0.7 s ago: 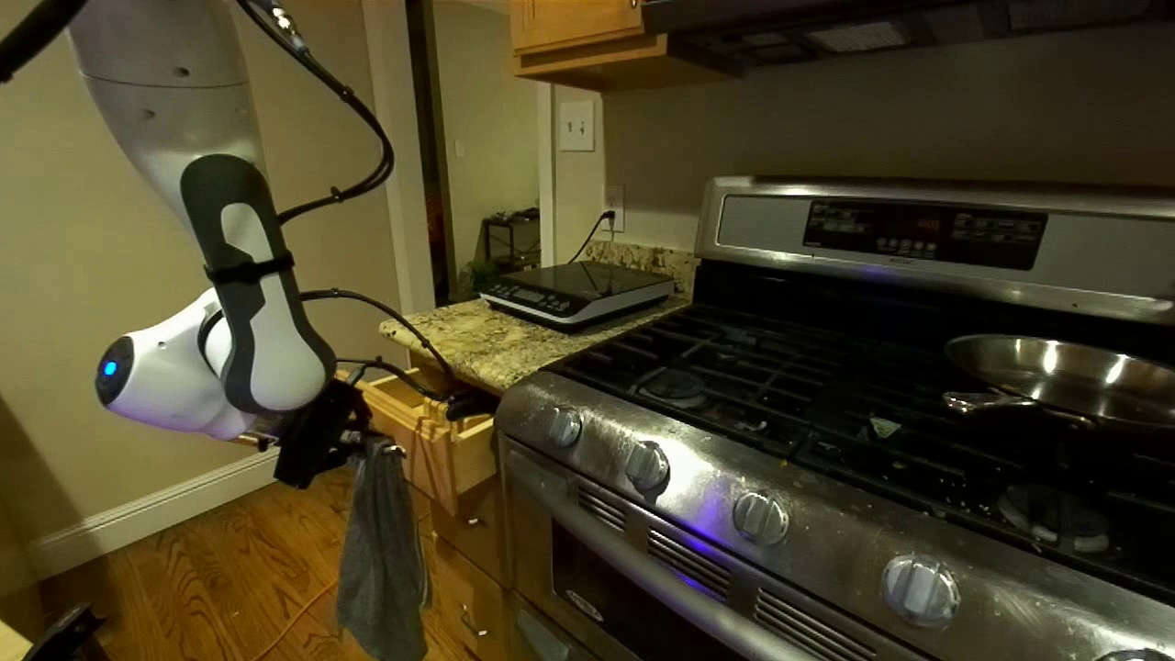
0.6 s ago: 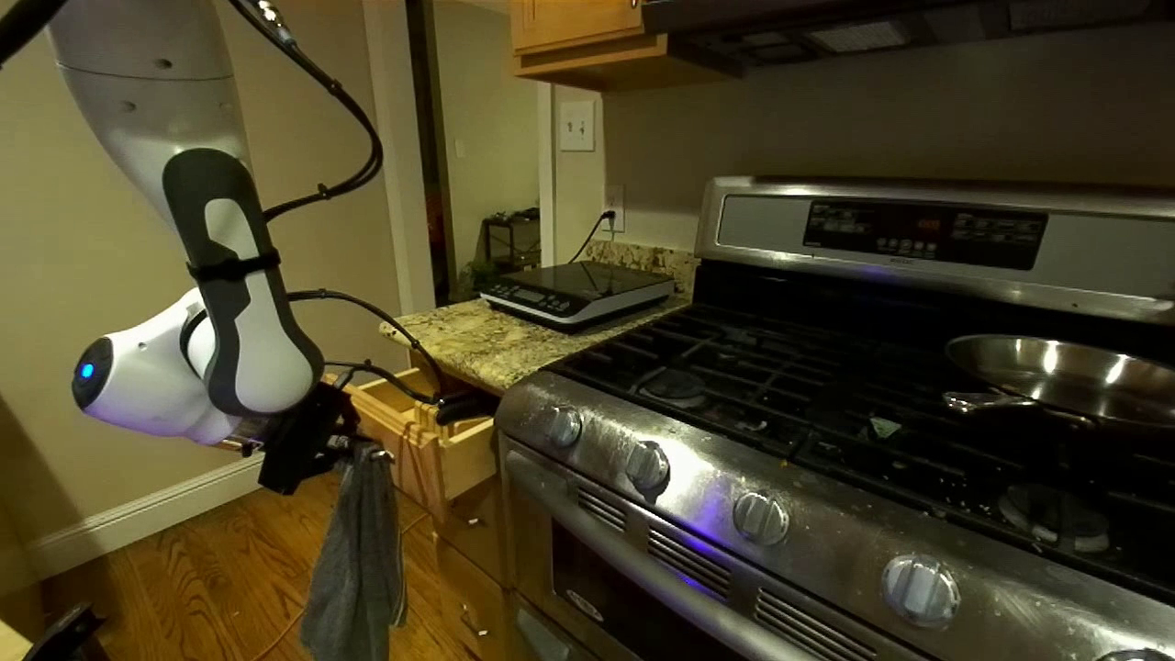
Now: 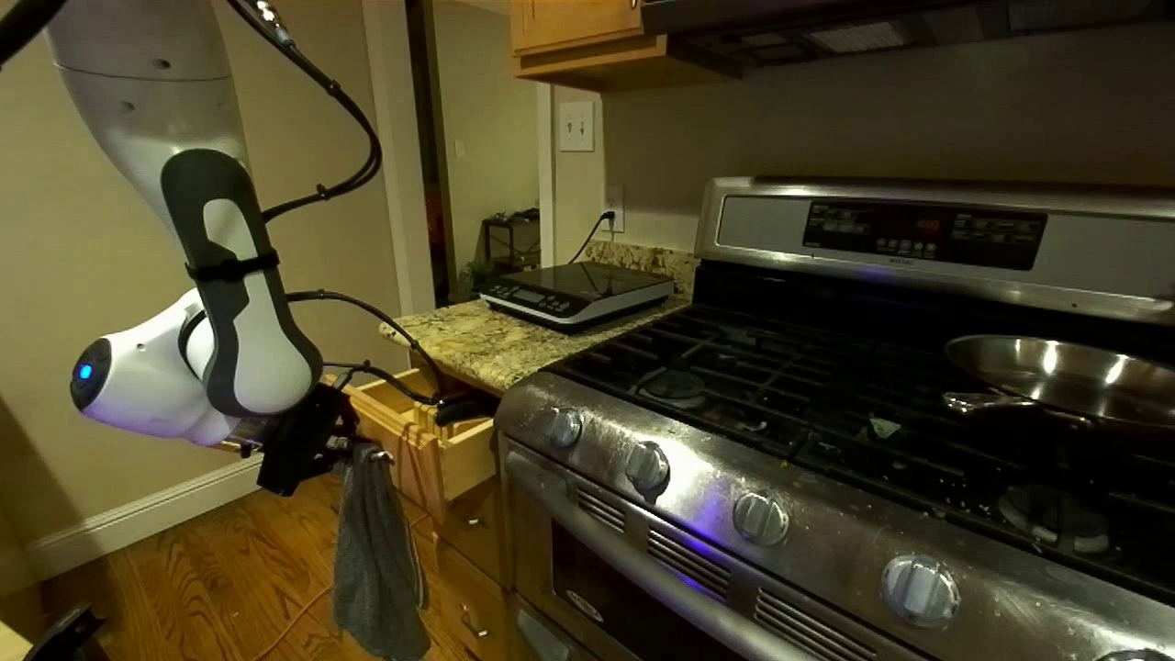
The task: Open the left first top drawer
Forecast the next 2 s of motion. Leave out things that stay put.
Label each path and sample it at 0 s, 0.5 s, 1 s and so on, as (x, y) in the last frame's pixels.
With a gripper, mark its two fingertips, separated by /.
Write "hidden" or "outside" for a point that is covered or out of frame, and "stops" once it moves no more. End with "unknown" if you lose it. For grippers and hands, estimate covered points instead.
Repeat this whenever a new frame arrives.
wooden drawer: (428, 437) (422, 440) (398, 452) (384, 460) (371, 466)
gray towel: (378, 558) (361, 563) (316, 575) (295, 576) (277, 577)
gripper: (362, 444)/(354, 457) (357, 446)/(349, 459) (306, 468)/(295, 485) (266, 481)/(230, 529) (191, 438)/(144, 500)

